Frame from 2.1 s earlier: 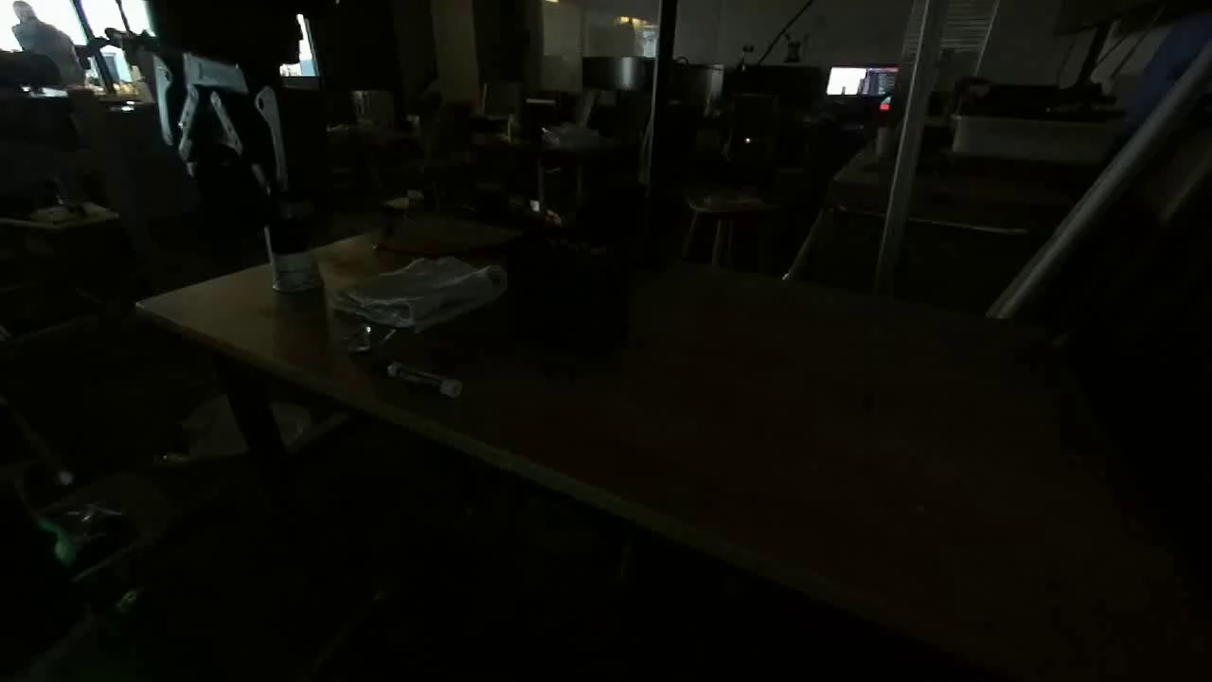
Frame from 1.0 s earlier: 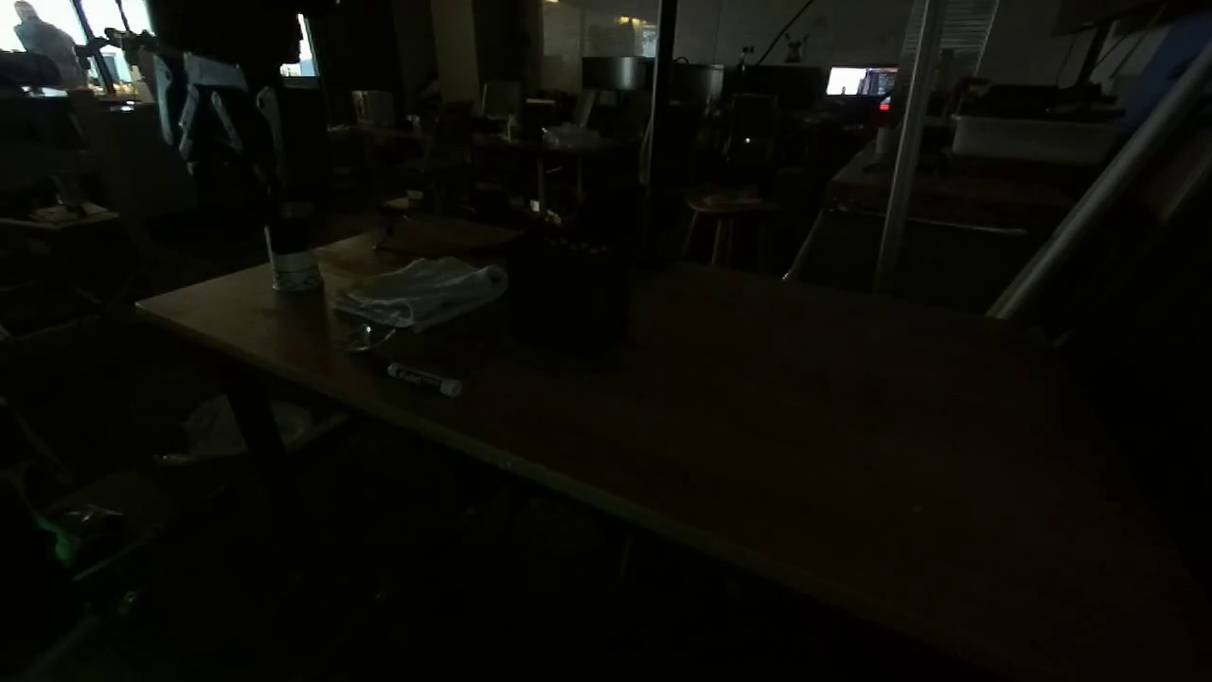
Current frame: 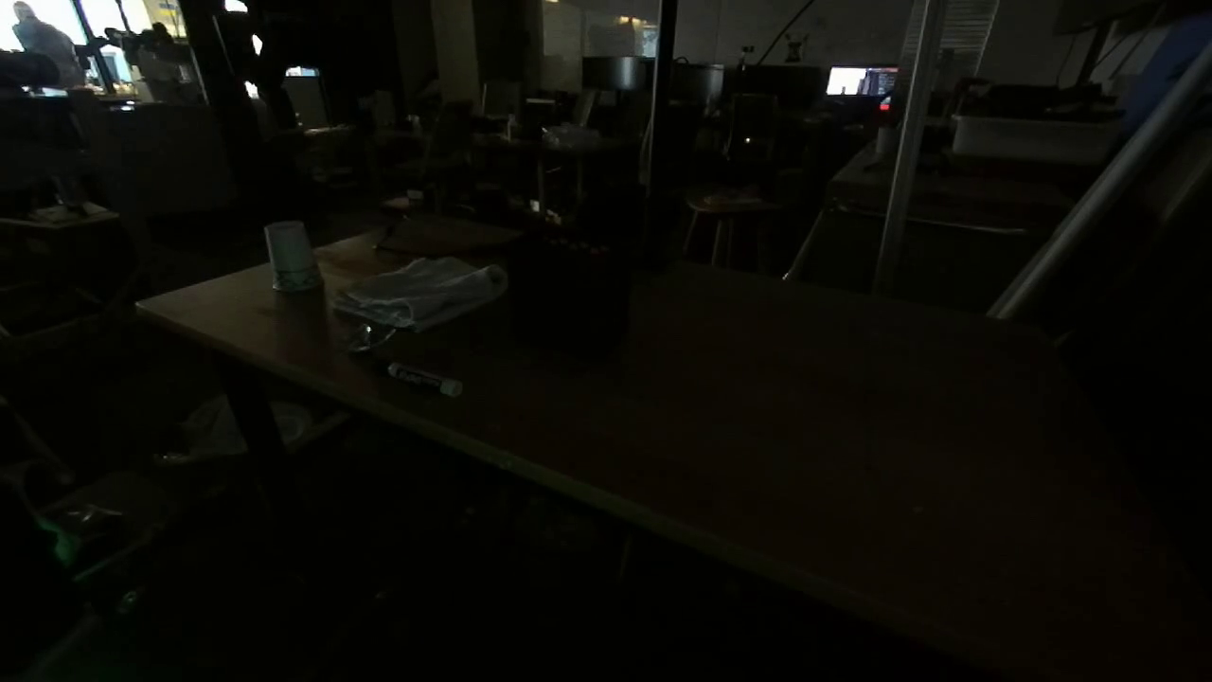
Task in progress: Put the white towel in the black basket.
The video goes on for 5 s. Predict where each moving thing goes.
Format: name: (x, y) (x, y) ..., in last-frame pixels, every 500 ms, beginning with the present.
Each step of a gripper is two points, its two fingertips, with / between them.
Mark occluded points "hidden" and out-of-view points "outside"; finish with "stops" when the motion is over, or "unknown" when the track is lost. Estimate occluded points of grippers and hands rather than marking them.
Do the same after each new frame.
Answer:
white towel: (420, 294) (420, 294) (420, 294) (421, 295) (424, 297) (428, 297) (431, 297) (455, 250) (507, 202) (553, 207) (563, 238)
black robot gripper: (246, 186)/(328, 182) (325, 189)/(406, 187) (364, 228)/(438, 229) (385, 272)/(451, 272) (405, 290)/(447, 290) (415, 283)/(437, 283) (417, 272)/(434, 272) (443, 212)/(460, 212) (499, 161)/(516, 162) (544, 166)/(561, 168) (551, 203)/(568, 205)

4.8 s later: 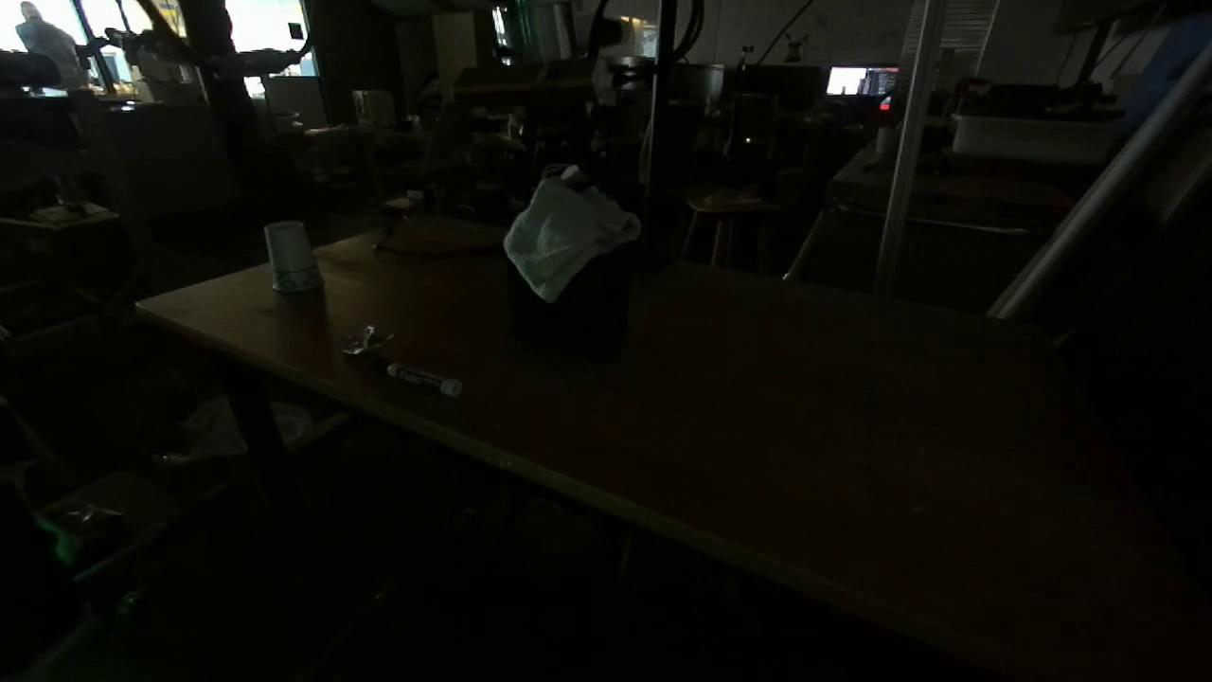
white towel: (564, 233) (561, 245) (554, 253) (546, 252) (549, 248) (552, 244) (553, 243) (553, 243) (553, 244) (550, 249) (545, 250)
black robot gripper: (551, 191)/(568, 193) (551, 220)/(568, 222) (550, 241)/(567, 243) (545, 241)/(569, 244) (539, 221)/(577, 224) (533, 201)/(585, 204) (533, 194)/(580, 197) (537, 199)/(564, 201) (534, 214)/(549, 216) (535, 243)/(549, 244) (532, 276)/(546, 278)

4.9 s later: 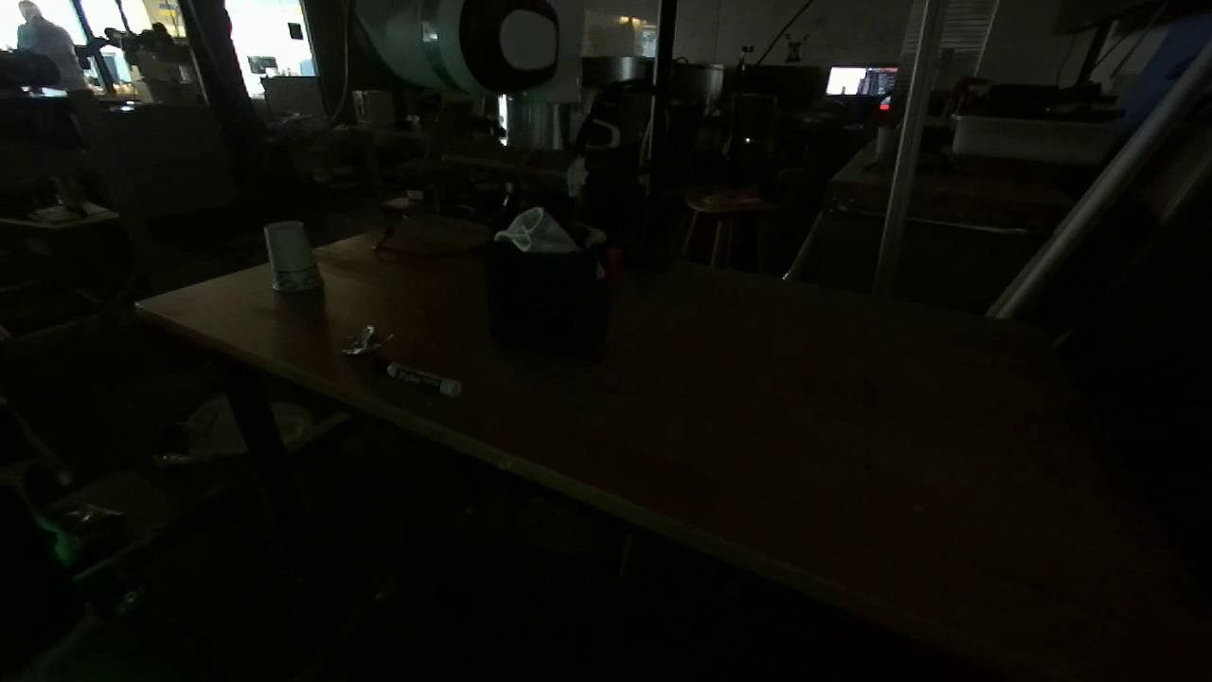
black robot gripper: (532, 275)/(545, 277) (534, 284)/(547, 286) (537, 261)/(550, 263) (537, 226)/(550, 228) (519, 214)/(533, 216) (512, 218)/(525, 220) (515, 224)/(528, 226) (519, 231)/(532, 233) (533, 231)/(546, 233) stops

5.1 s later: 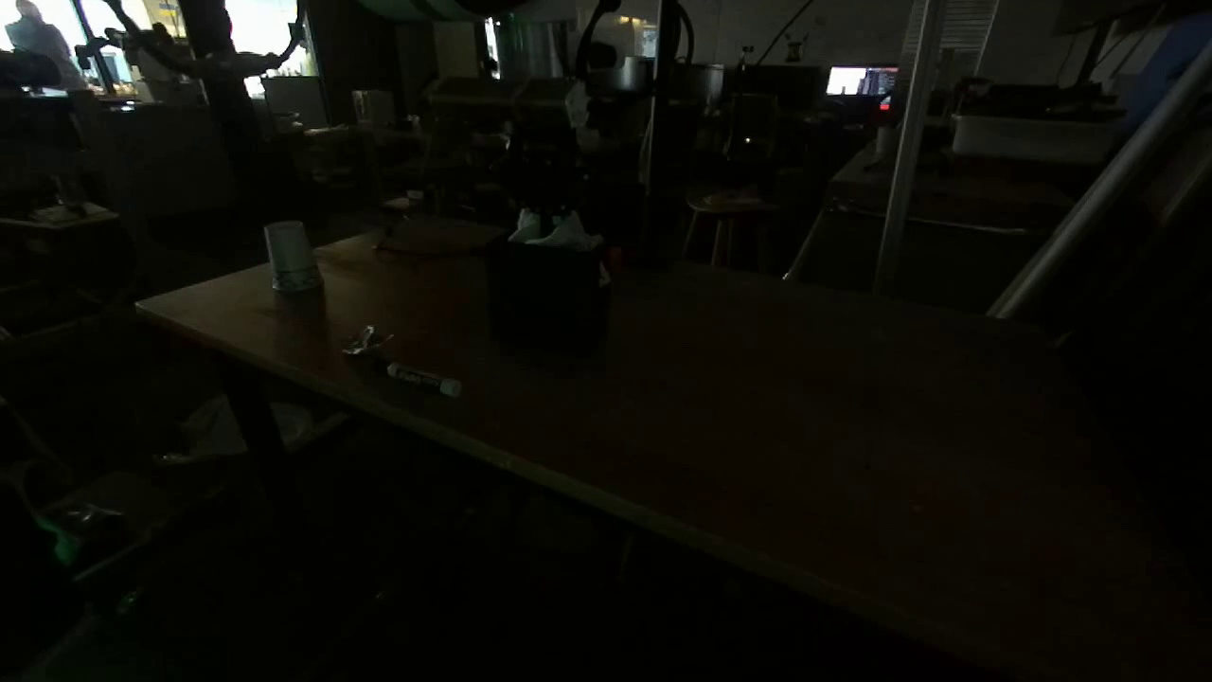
white towel: (551, 244) (551, 252) hidden hidden hidden (534, 265) (534, 264) (534, 263) (534, 264) hidden hidden
black robot gripper: (540, 233)/(553, 235) (530, 251)/(543, 252) (521, 286)/(534, 288) (526, 275)/(539, 277) (532, 256)/(545, 258) (531, 231)/(544, 233) (526, 216)/(539, 218) (527, 221)/(540, 223) (528, 233)/(542, 235) (528, 249)/(542, 251) (528, 272)/(542, 274)

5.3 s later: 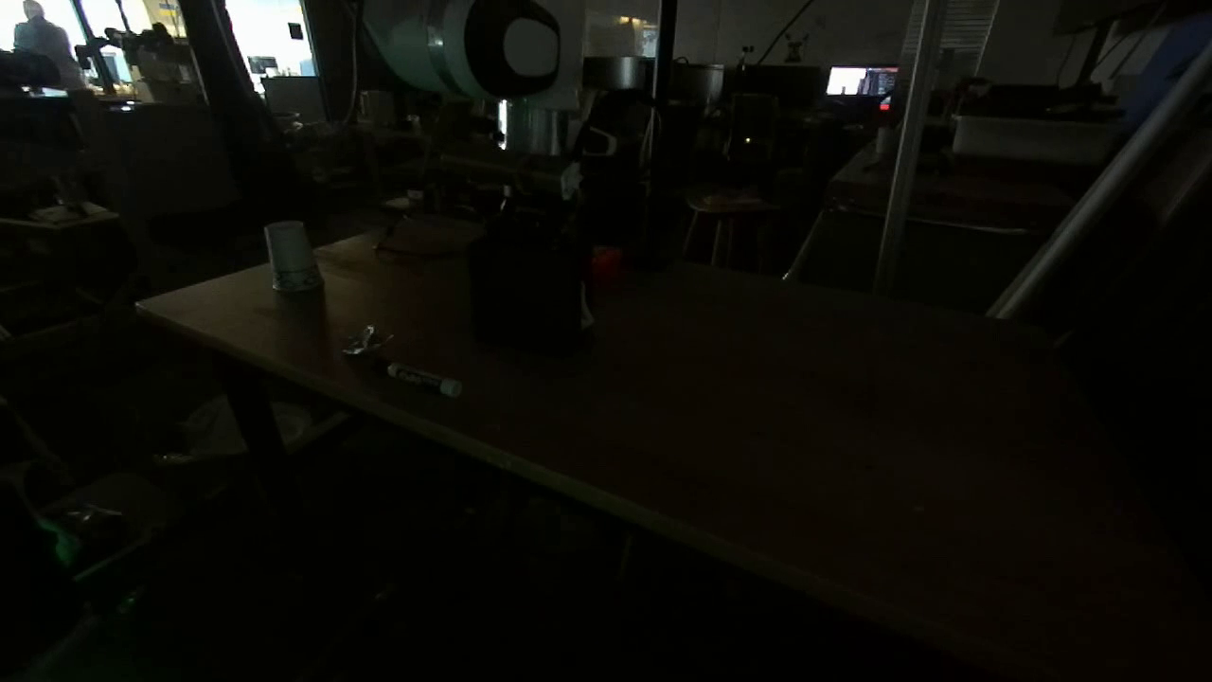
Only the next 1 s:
black robot gripper: (528, 286)/(542, 288) (537, 258)/(550, 260) (543, 203)/(556, 205)

